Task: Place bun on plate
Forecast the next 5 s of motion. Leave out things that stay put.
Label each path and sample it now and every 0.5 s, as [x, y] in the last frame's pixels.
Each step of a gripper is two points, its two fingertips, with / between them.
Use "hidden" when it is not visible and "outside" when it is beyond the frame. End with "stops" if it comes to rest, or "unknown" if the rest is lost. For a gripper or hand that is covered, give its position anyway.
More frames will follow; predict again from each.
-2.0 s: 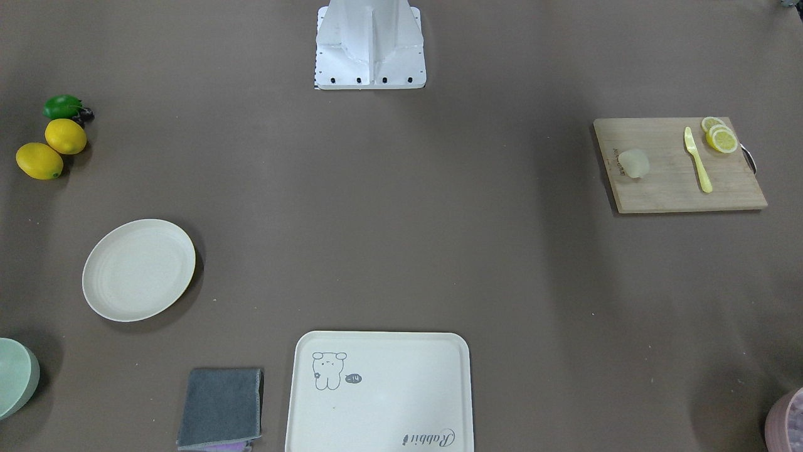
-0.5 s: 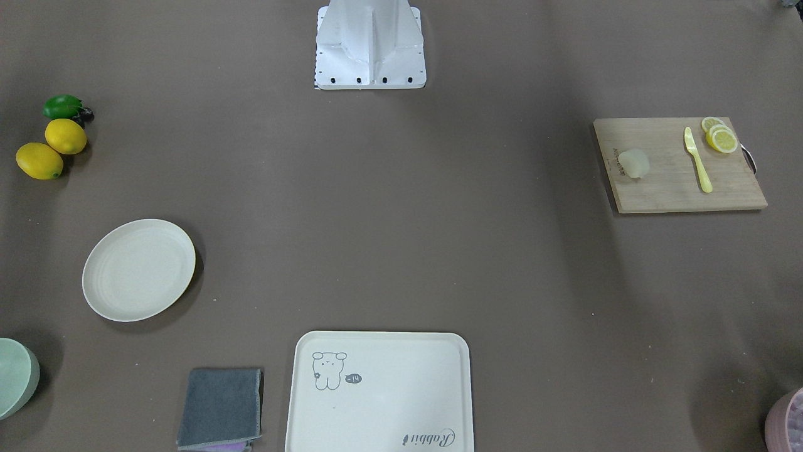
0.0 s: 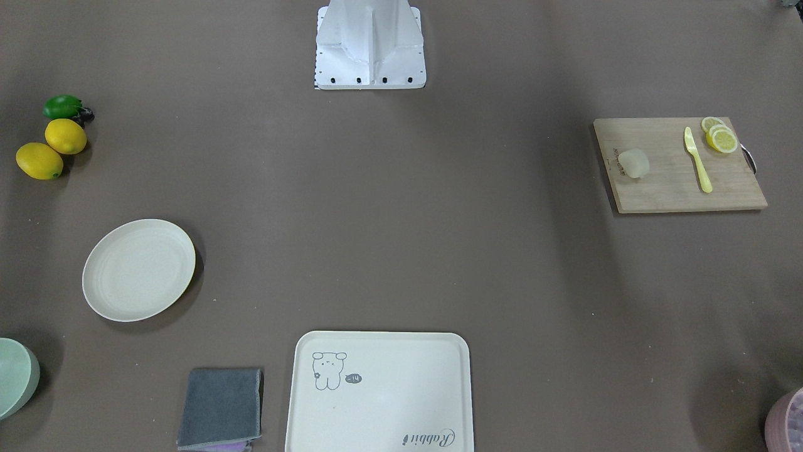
round cream plate: [139, 270] [139, 270] [139, 270] [139, 270] [139, 270] [139, 270] [140, 269] [141, 267] [147, 268] [161, 274] [252, 253]
robot's right gripper: outside outside outside outside [45, 272]/outside [84, 272]/[36, 283] [105, 269]/[60, 278] [108, 269]/[85, 275] [86, 277]/[84, 278] [106, 276]/[104, 277] [208, 251]/[207, 252]

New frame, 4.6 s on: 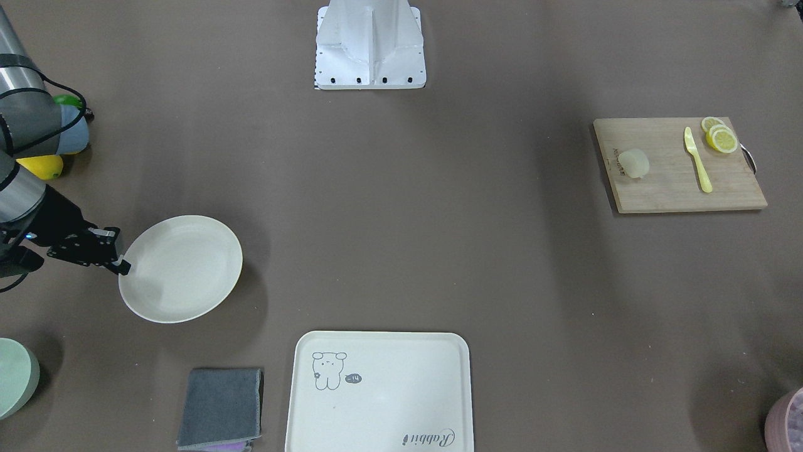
round cream plate: [181, 269] [279, 248] [334, 234] [363, 226] [388, 218] stops
robot's left gripper: outside outside outside outside outside [770, 169]/[729, 168] [694, 157]/[656, 160] [671, 158]/[635, 162] [663, 154]/[628, 158] [652, 153]/[619, 157] [645, 156]/[624, 158]
robot's right gripper: [126, 272]/[124, 272] [235, 246]/[233, 246] [311, 233]/[309, 233] [340, 217]/[338, 218] [345, 219]/[322, 222] [316, 233]/[273, 237] [291, 244]/[246, 248] [282, 248]/[237, 251] stops

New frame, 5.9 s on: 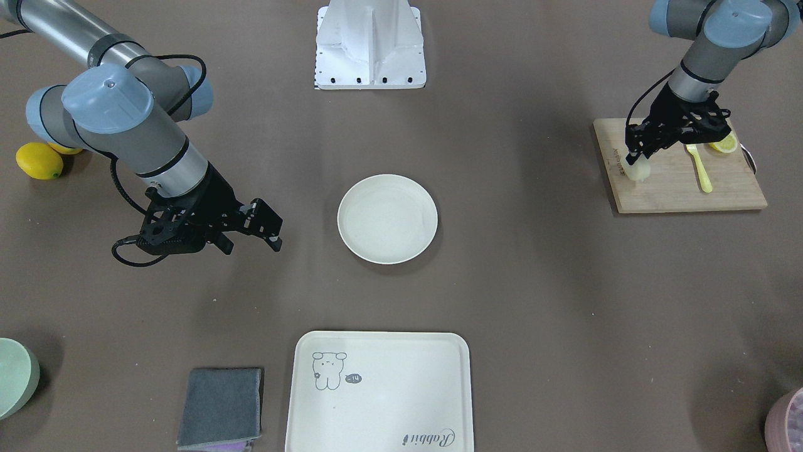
pale white bun: [636, 166] [602, 185] [568, 204] [499, 204] [422, 200] [393, 200] [392, 203] [390, 206] stops
robot's left gripper: [640, 160]/[630, 161] [642, 170]/[632, 171] [584, 198]/[573, 198] [457, 187]/[445, 186] [400, 189]/[389, 189] [398, 197]/[387, 197] [400, 199]/[389, 199] [397, 200]/[384, 200] [394, 203]/[378, 203] [411, 203]/[371, 201] [489, 229]/[440, 228]
robot's right gripper: [278, 248]/[233, 251] [276, 246]/[231, 249] [270, 244]/[226, 247] [269, 245]/[225, 247] [234, 254]/[189, 255] [113, 258]/[66, 261] [11, 247]/outside outside outside stops

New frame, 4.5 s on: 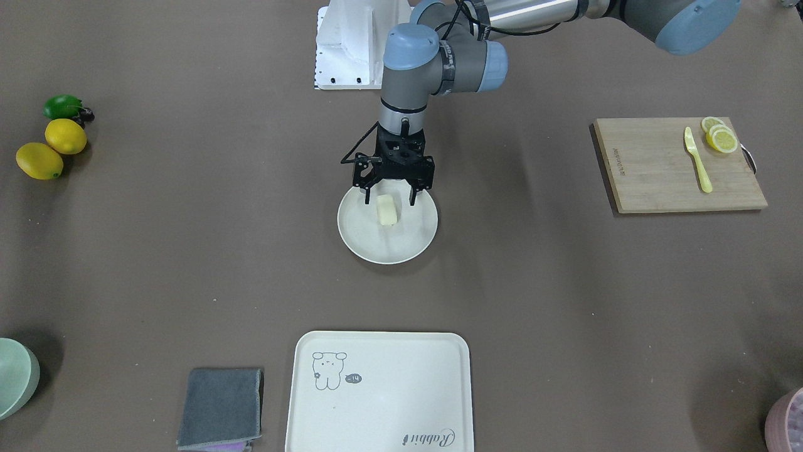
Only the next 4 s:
robot's left gripper: [411, 203]/[371, 201] [489, 229]/[440, 228] [617, 256]/[569, 260] [787, 229]/[734, 228] outside outside stops

